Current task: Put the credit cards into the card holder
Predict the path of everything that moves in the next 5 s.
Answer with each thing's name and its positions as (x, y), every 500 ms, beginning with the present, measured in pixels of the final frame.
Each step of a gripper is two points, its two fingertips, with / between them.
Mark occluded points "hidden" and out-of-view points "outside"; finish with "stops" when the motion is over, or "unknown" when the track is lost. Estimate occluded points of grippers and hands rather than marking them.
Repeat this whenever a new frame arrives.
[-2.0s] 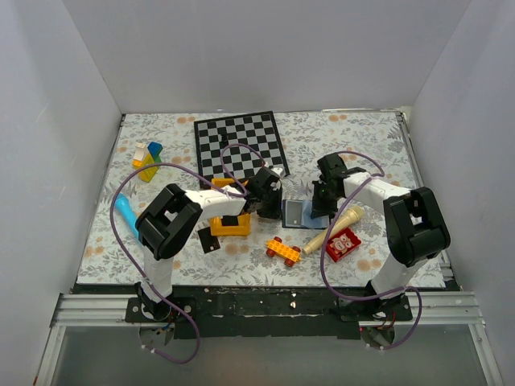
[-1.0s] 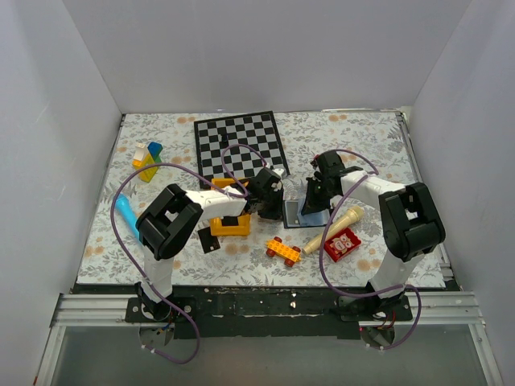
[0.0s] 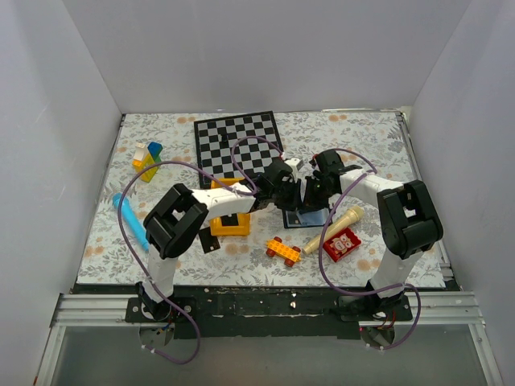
robot's left gripper: (301, 207)/(303, 208) (298, 211)/(300, 211) (300, 211)/(302, 211) (301, 212)/(303, 212) (301, 212)/(303, 212) (301, 212)/(303, 212) (301, 212)/(303, 212) (297, 212)/(298, 212) (281, 208)/(282, 208) (293, 196)/(294, 196) (309, 208)/(310, 208)
robot's right gripper: (300, 212)/(300, 212) (300, 212)/(300, 212) (302, 207)/(302, 207) (308, 207)/(308, 207) (314, 210)/(316, 210) (316, 209)/(319, 210) (310, 211)/(312, 211) (306, 209)/(306, 209) (306, 209)/(306, 209) (323, 215)/(323, 215) (324, 212)/(331, 214)

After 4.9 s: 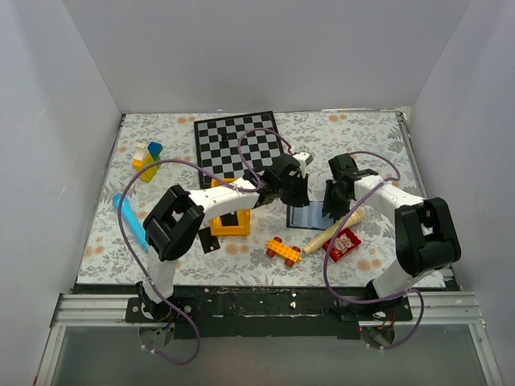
robot's left gripper: (309, 203)/(309, 203) (307, 213)/(308, 213) (301, 219)/(302, 219) (300, 219)/(301, 219) (297, 219)/(298, 219) (287, 220)/(288, 220) (274, 217)/(275, 217) (274, 209)/(275, 209) (225, 178)/(225, 178) (206, 202)/(206, 202) (209, 215)/(210, 215)
robot's right gripper: (324, 214)/(330, 216) (321, 199)/(321, 199) (311, 211)/(311, 211) (323, 215)/(323, 215) (325, 216)/(325, 216) (327, 215)/(327, 215) (317, 206)/(317, 206) (310, 210)/(310, 210) (281, 206)/(281, 206) (272, 207)/(273, 207) (274, 207)/(274, 207)

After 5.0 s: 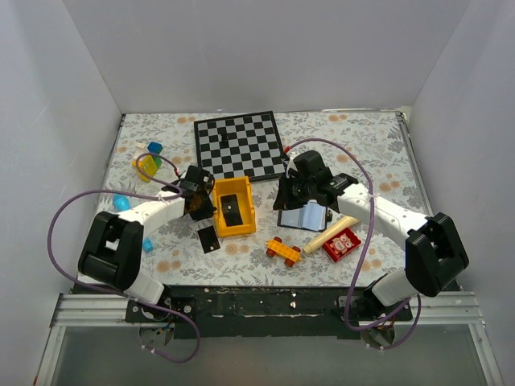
black credit card: (208, 240) (208, 240) (208, 240) (202, 244) (200, 245) (200, 245) (200, 246) (200, 246) (200, 246) (200, 246) (206, 250)
robot's left gripper: (210, 215)/(211, 215) (215, 211)/(216, 211) (213, 223)/(213, 222) (213, 241)/(215, 241) (203, 214)/(212, 210) (197, 233)/(205, 230) (204, 238)/(210, 235) (209, 250)/(217, 246) (181, 236)/(190, 229) (183, 240)/(192, 233) (200, 241)/(210, 235)
robot's right gripper: (274, 207)/(274, 207) (274, 207)/(274, 207) (275, 210)/(276, 210) (277, 213)/(278, 213) (277, 213)/(278, 212) (277, 213)/(278, 213) (277, 214)/(278, 214) (277, 217)/(279, 216) stops

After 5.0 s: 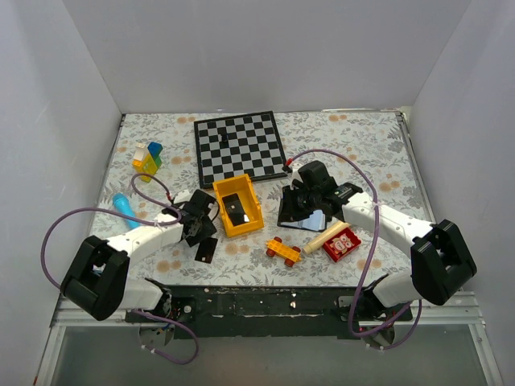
black credit card: (206, 250) (212, 257) (217, 268) (223, 274) (223, 274) (223, 274) (223, 274) (222, 273) (224, 271) (226, 267) (260, 236)
robot's left gripper: (201, 241)/(211, 235) (211, 248)/(221, 243) (215, 258)/(226, 254) (215, 269)/(227, 266) (210, 262)/(222, 259) (200, 267)/(212, 263) (201, 262)/(211, 259) (204, 259)/(213, 256) (205, 259)/(214, 256) (205, 257)/(215, 254) (206, 220)/(224, 213)
robot's right gripper: (279, 219)/(280, 219) (279, 219)/(280, 219) (279, 219)/(280, 218) (279, 219)/(280, 218) (279, 227)/(283, 227) (255, 273)/(264, 274) (223, 286)/(232, 290) (216, 283)/(224, 288) (221, 284)/(221, 284) (227, 280)/(227, 280) (260, 259)/(260, 259)

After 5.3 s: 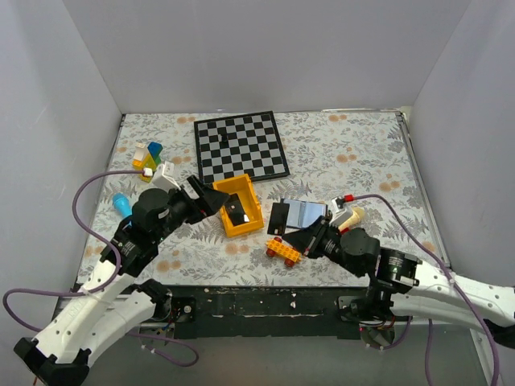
black credit card: (278, 219) (263, 200) (256, 196) (255, 198) (256, 198) (268, 208) (273, 212) (282, 210) (318, 219) (312, 216) (310, 216)
robot's left gripper: (210, 201)/(228, 193) (224, 178)/(233, 175) (232, 186)/(237, 187) (249, 196)/(252, 196) (254, 195)/(255, 195) (267, 207)/(267, 207) (273, 210)/(273, 210) (274, 210)/(275, 212) (274, 204)/(281, 204) (279, 200)/(287, 201) (278, 209)/(283, 210)
robot's right gripper: (283, 235)/(283, 235) (275, 208)/(275, 208) (270, 209)/(270, 209) (270, 209)/(270, 209) (272, 211)/(273, 210) (276, 211)/(280, 207) (276, 211)/(278, 209) (280, 209)/(280, 209) (323, 215)/(323, 215) (314, 214)/(314, 214) (311, 215)/(311, 215)

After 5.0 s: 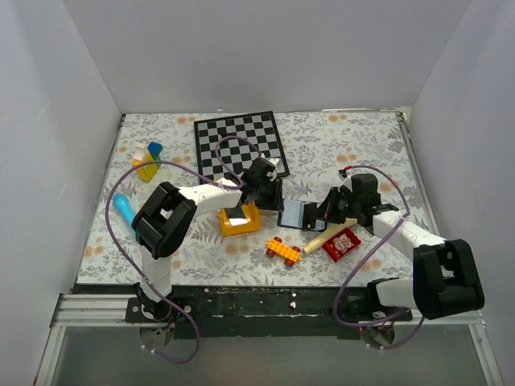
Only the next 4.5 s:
yellow bin: (237, 206) (237, 206) (222, 210) stops
black credit card: (234, 209) (234, 209) (222, 214) stops
robot's left gripper: (278, 209)/(283, 210) (278, 209)/(282, 209) (257, 216)/(263, 216) (263, 200)/(274, 201) (272, 210)/(279, 210) (276, 213)/(281, 214) (279, 214)/(283, 215) stops

